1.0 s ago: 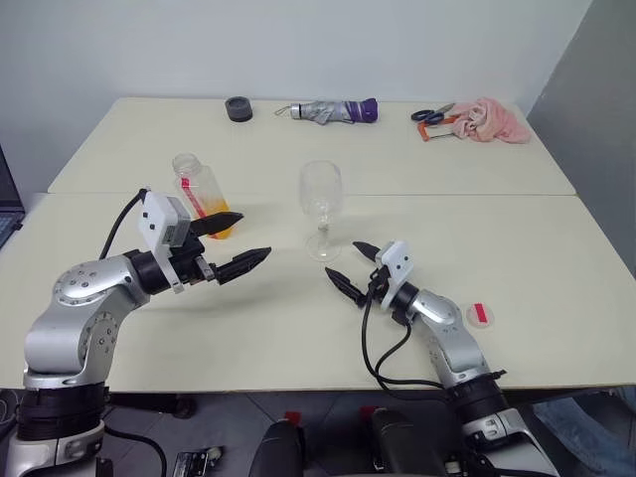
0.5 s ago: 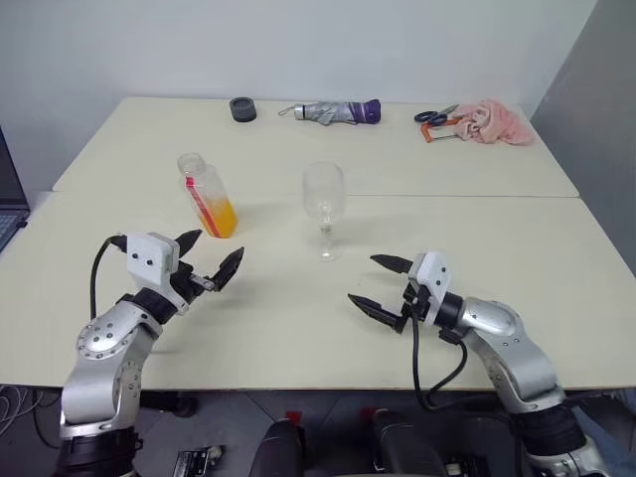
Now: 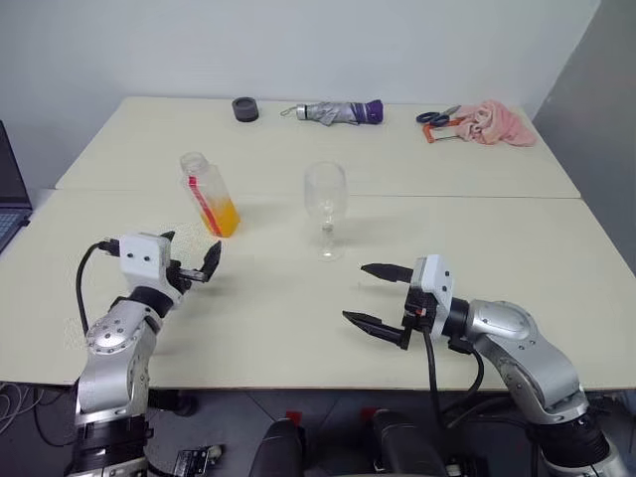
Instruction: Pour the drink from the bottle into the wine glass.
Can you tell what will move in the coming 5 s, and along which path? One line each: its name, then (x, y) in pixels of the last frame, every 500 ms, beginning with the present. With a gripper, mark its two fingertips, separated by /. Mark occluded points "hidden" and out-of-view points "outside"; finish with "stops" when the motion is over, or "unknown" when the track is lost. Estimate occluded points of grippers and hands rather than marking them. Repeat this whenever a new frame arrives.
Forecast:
clear plastic bottle with red stripe: (210, 196) (211, 195) (213, 195) (214, 195) (213, 195) (221, 186) (272, 146) (284, 133) (284, 123) (285, 116) (284, 109)
left gripper: (175, 232)/(221, 241) (180, 214)/(224, 224) (186, 197)/(226, 208) (188, 185)/(228, 196) (190, 181)/(229, 190) (205, 176)/(235, 182) (263, 132)/(292, 154) (293, 116)/(301, 150) (301, 109)/(296, 141) (303, 100)/(294, 132) (302, 94)/(291, 125)
right gripper: (360, 267)/(342, 312) (359, 266)/(341, 311) (358, 265)/(339, 310) (354, 256)/(335, 302) (349, 234)/(327, 280) (353, 229)/(329, 273) (368, 201)/(336, 241) (372, 193)/(336, 226) (377, 195)/(341, 229) (381, 199)/(344, 233) (383, 201)/(346, 233)

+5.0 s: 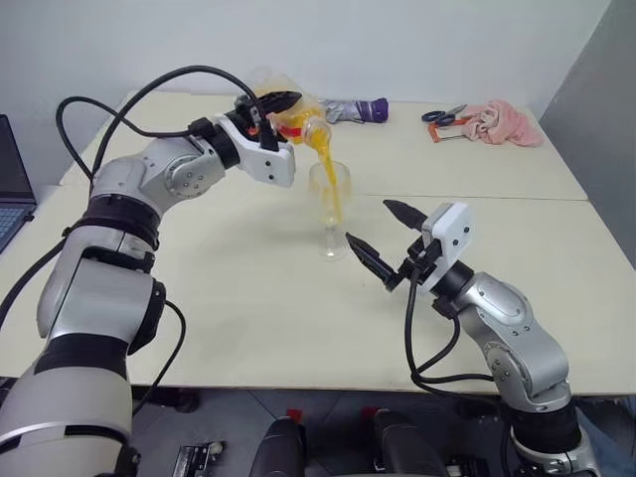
clear plastic bottle with red stripe: (284, 109) (282, 102) (282, 96) (283, 96) (283, 95) (280, 96) (273, 105) (214, 163) (196, 198) (193, 208) (193, 208)
left gripper: (302, 94)/(291, 125) (300, 88)/(289, 119) (299, 81)/(288, 113) (301, 83)/(290, 114) (301, 83)/(290, 114) (295, 81)/(289, 113) (273, 86)/(291, 116) (199, 148)/(229, 159) (178, 186)/(209, 190) (172, 202)/(214, 212) (174, 216)/(217, 224)
right gripper: (383, 201)/(346, 233) (377, 211)/(339, 244) (373, 211)/(334, 243) (369, 210)/(331, 244) (367, 210)/(329, 244) (366, 211)/(328, 245) (363, 212)/(326, 248) (342, 221)/(314, 264) (336, 223)/(310, 265) (339, 234)/(316, 277) (349, 254)/(331, 301)

